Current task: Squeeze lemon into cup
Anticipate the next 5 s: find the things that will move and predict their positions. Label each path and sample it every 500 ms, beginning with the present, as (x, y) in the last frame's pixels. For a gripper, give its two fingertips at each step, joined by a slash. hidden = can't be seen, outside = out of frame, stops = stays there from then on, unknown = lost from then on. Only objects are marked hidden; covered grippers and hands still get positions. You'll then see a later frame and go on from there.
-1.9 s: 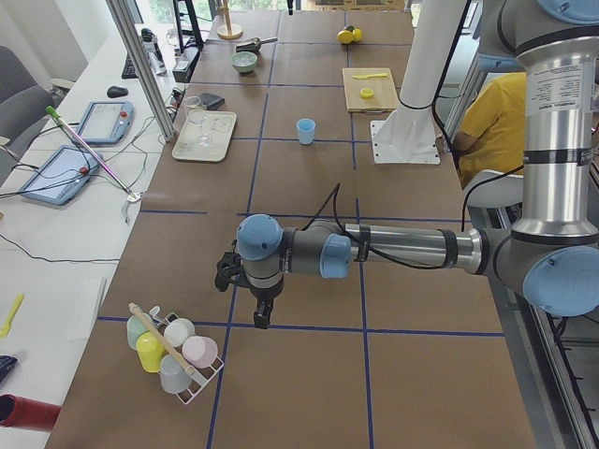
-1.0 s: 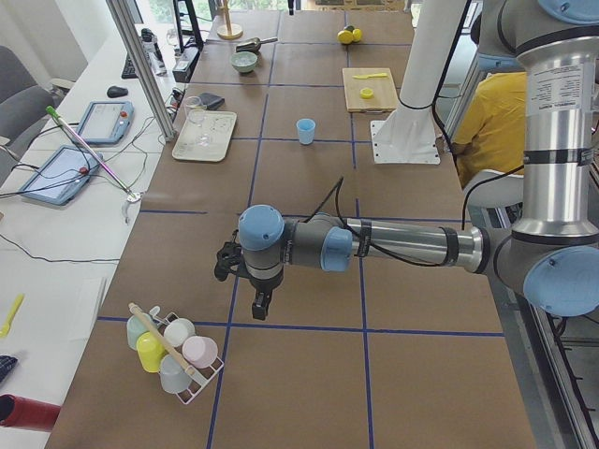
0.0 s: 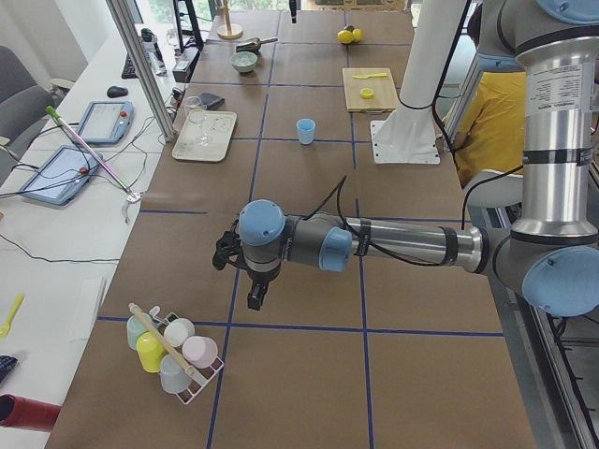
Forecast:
robot's right gripper: (295, 27)/(294, 20) (307, 50)/(307, 44) (341, 82)/(341, 75) (364, 94)/(364, 86) (367, 97)/(367, 88) (368, 98)/(368, 89) (368, 99)/(368, 90) (368, 100)/(368, 92) (365, 99)/(365, 93) (361, 96)/(361, 90) (360, 92)/(361, 89)

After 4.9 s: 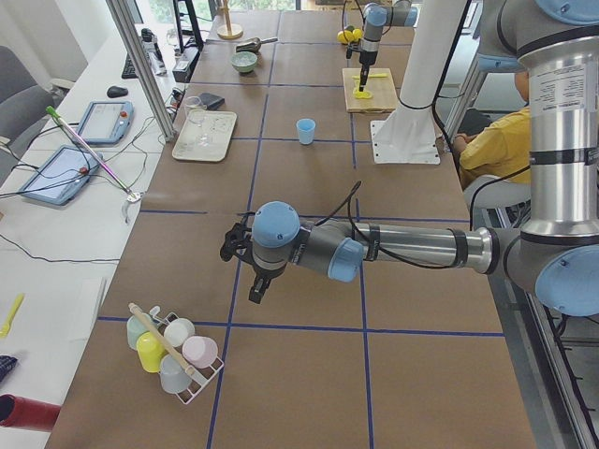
lemon slice: (361, 92) (359, 90) (357, 88) (344, 93) (322, 105) (301, 116) hidden hidden hidden hidden hidden
robot's left gripper: (259, 295)/(273, 265) (259, 295)/(273, 265) (259, 295)/(273, 265) (259, 296)/(274, 265) (260, 296)/(274, 266) (260, 297)/(275, 266) (260, 296)/(275, 265) (262, 293)/(276, 263) (263, 284)/(278, 255) (265, 262)/(274, 235) (269, 262)/(274, 239)
robot's right gripper: (360, 93)/(360, 89) (360, 88)/(361, 84) (357, 88)/(358, 84) (344, 95)/(345, 92) (314, 107)/(317, 103) (301, 121)/(305, 116) (300, 126)/(305, 120) (302, 126)/(307, 119) (299, 113)/(306, 106) (292, 78)/(297, 70) (291, 49)/(293, 41)

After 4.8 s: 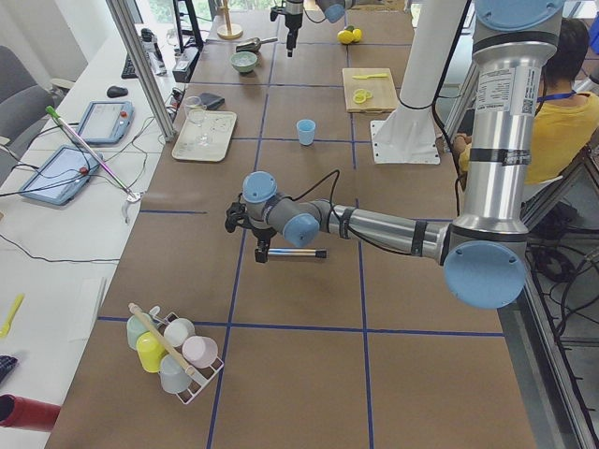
metal muddler with black tip: (296, 253) (296, 253) (295, 248) (293, 234) (291, 220) (294, 181) (297, 138) (296, 107) (300, 97) (303, 101) (302, 106)
robot's left gripper: (265, 260)/(271, 236) (274, 266)/(279, 243) (278, 265)/(282, 248) (280, 262)/(282, 252) (278, 237)/(280, 231) (273, 180)/(277, 174) (292, 112)/(297, 108) (286, 86)/(291, 82) (292, 89)/(297, 85) (295, 91)/(300, 88) (294, 96)/(299, 93)
robot's right gripper: (290, 59)/(294, 50) (293, 43)/(295, 36) stops

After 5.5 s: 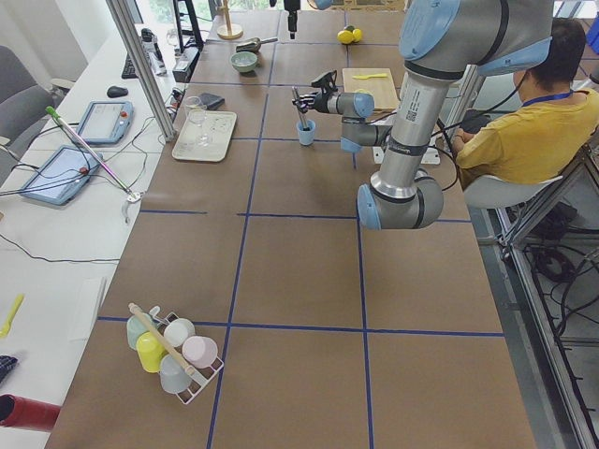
metal muddler with black tip: (301, 111) (300, 108) (298, 104) (296, 100) (278, 99) (268, 131) (263, 182) (271, 219) (283, 250) (286, 258) (286, 259)
robot's left gripper: (293, 103)/(298, 99) (292, 108)/(297, 105) (293, 106)/(297, 103) (288, 90)/(292, 87) (266, 81)/(271, 78) (248, 116)/(252, 111) (245, 182)/(247, 176) (254, 236)/(255, 231) (268, 259)/(269, 253) (273, 267)/(274, 260) (273, 267)/(274, 261)

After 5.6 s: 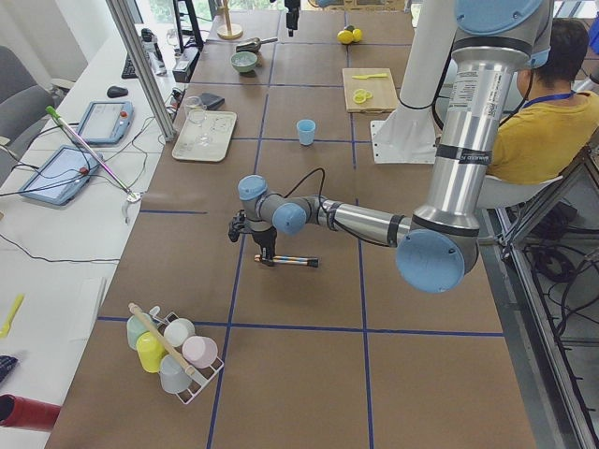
robot's left gripper: (272, 266)/(273, 260) (271, 266)/(273, 257) (257, 255)/(261, 236) (232, 252)/(240, 226) (232, 284)/(243, 252) (250, 317)/(258, 283) (281, 327)/(288, 292) (273, 322)/(280, 287) (267, 320)/(274, 286) (262, 319)/(269, 285) (276, 327)/(280, 293)
robot's right gripper: (292, 39)/(296, 32) (292, 39)/(296, 32) (292, 38)/(296, 32) (291, 32)/(294, 25) (293, 18)/(295, 11) stops

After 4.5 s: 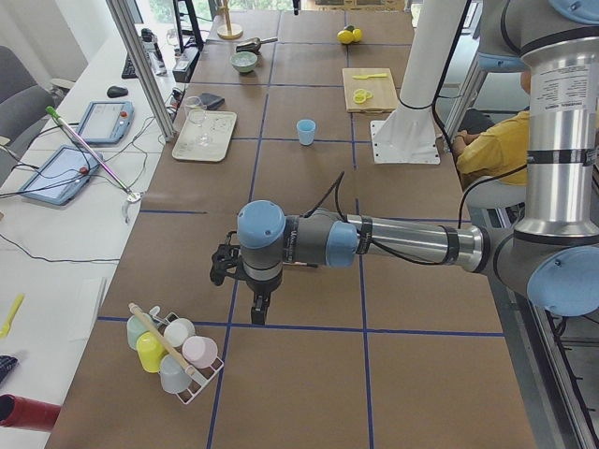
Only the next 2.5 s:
robot's left gripper: (262, 319)/(269, 285) (276, 328)/(280, 293) stops

